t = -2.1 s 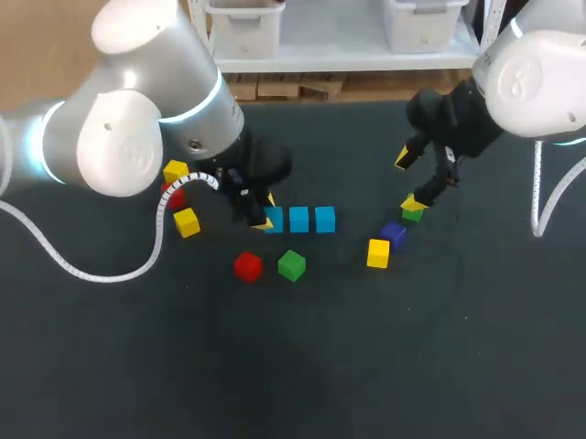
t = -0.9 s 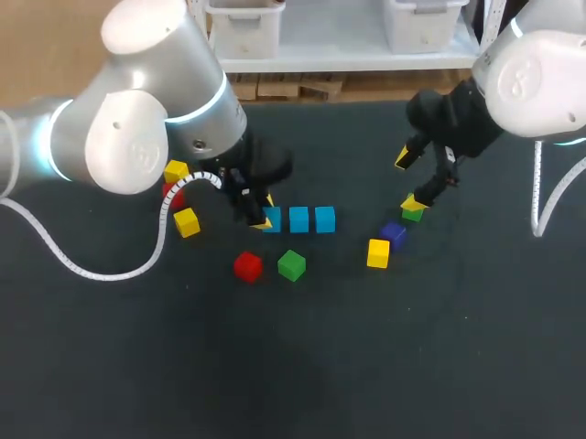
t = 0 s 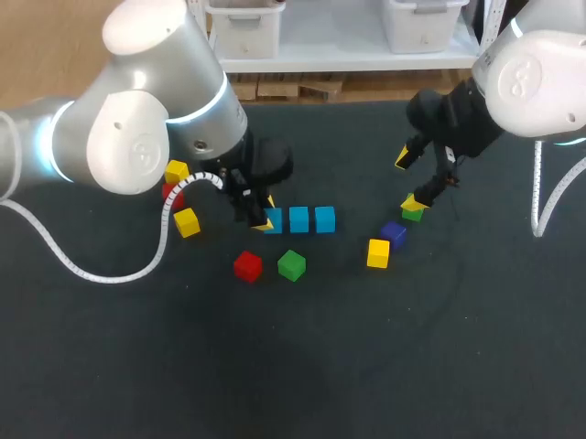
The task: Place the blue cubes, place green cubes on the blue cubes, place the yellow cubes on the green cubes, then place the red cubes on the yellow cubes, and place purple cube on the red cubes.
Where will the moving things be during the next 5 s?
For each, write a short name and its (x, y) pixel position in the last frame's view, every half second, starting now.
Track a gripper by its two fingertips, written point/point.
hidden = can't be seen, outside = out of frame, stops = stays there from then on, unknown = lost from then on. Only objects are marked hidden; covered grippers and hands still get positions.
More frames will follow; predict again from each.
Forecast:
robot's left gripper: (269, 211)/(268, 225) (270, 201)/(266, 238) (270, 205)/(267, 231) (271, 210)/(268, 227) (271, 184)/(267, 227) (242, 171)/(243, 216) (225, 170)/(228, 217) stops
robot's right gripper: (407, 206)/(401, 167) (407, 206)/(401, 167) (407, 206)/(401, 167) (407, 206)/(401, 167) (407, 206)/(401, 167) (407, 206)/(401, 167) (407, 206)/(401, 167) (407, 206)/(401, 167) (417, 198)/(404, 157) (445, 189)/(410, 153) (450, 203)/(402, 179)

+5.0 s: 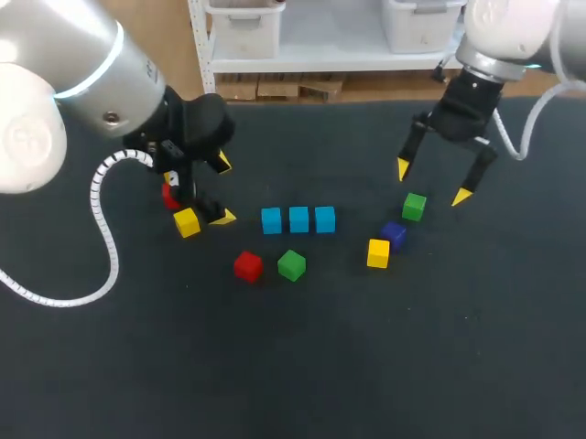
green cube: (414, 207) (414, 207) (414, 207) (412, 194) (411, 178) (395, 180) (366, 192) (350, 196) (337, 193) (325, 191) (321, 192)
robot's right gripper: (450, 203)/(402, 179) (443, 205)/(399, 187) (429, 205)/(405, 196) (420, 208)/(404, 201) (418, 181)/(404, 171) (403, 177)/(392, 167) (363, 199)/(357, 186) (352, 202)/(351, 186) (338, 199)/(340, 181) (326, 196)/(327, 179) (323, 199)/(322, 183)

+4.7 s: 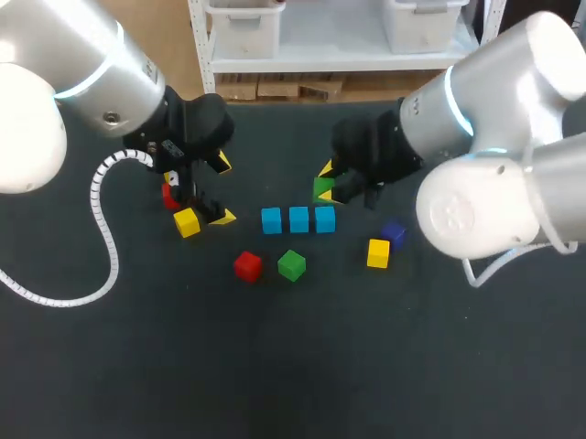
green cube: (323, 190) (319, 194) (315, 197) (313, 201) stops
robot's right gripper: (324, 196)/(325, 180) (322, 200)/(321, 185) (317, 203)/(316, 187) (314, 207)/(313, 192) (315, 208)/(314, 193) (315, 211)/(314, 196) (315, 210)/(314, 195) (315, 210)/(315, 195) (315, 211)/(314, 196) (315, 214)/(314, 193) (324, 212)/(325, 170)

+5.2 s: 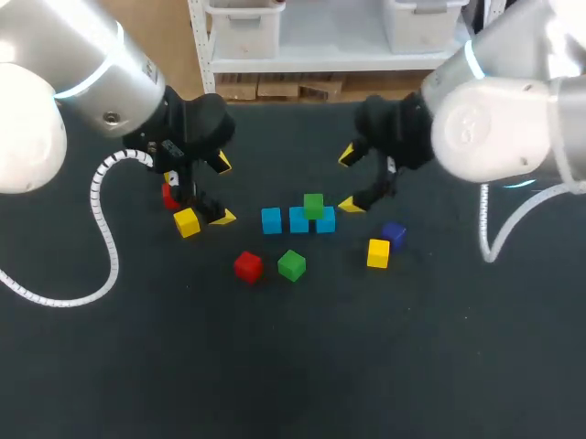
green cube: (291, 265) (291, 265) (291, 265) (291, 265) (291, 265) (291, 265) (291, 265) (291, 265) (292, 265) (286, 246) (280, 227)
robot's left gripper: (225, 170)/(228, 217) (225, 170)/(228, 217) (226, 171)/(226, 220) (252, 203)/(226, 253) (289, 224)/(257, 269) (299, 236)/(268, 277) (293, 244)/(272, 272) (297, 249)/(277, 275) (300, 252)/(284, 272) (297, 251)/(287, 264) (279, 209)/(275, 223)
robot's right gripper: (343, 207)/(343, 165) (385, 202)/(386, 160) (397, 203)/(397, 160) stops

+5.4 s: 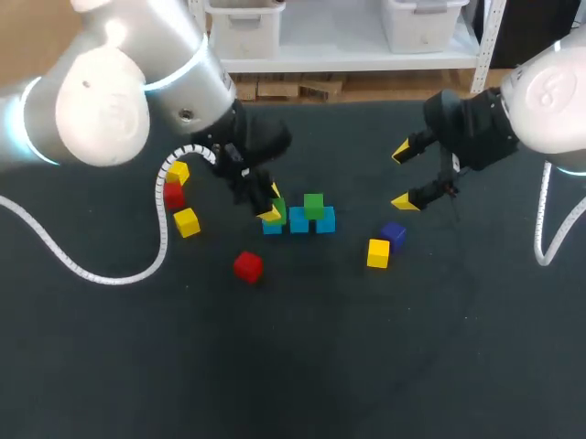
robot's left gripper: (275, 201)/(274, 215) (282, 200)/(281, 213) (284, 196)/(283, 209) (283, 196)/(283, 209) (283, 196)/(282, 209) (284, 196)/(283, 209) (283, 197)/(282, 210) (283, 197)/(282, 210) (283, 191)/(281, 217) (286, 170)/(280, 210) (263, 155)/(254, 199)

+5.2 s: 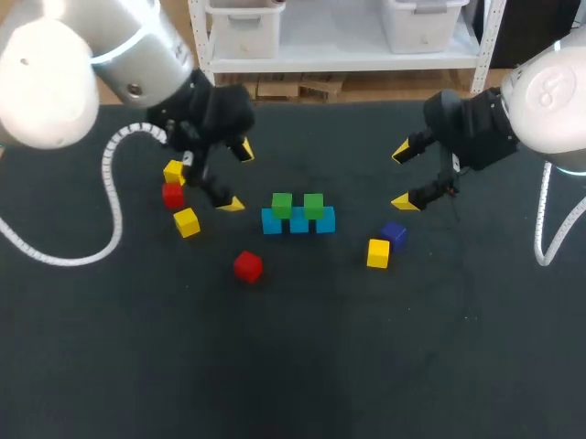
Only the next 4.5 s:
yellow cube: (187, 222) (187, 222) (187, 222) (187, 222) (187, 222) (189, 219) (200, 201) (225, 178) (264, 164) (282, 170)
robot's left gripper: (247, 160)/(237, 206) (212, 181)/(182, 224) (204, 194)/(162, 227) (205, 199)/(170, 224) (197, 204)/(168, 224) (196, 213)/(181, 223) (203, 204)/(190, 215) (220, 164)/(214, 179) (253, 150)/(255, 165) (284, 164)/(284, 178)

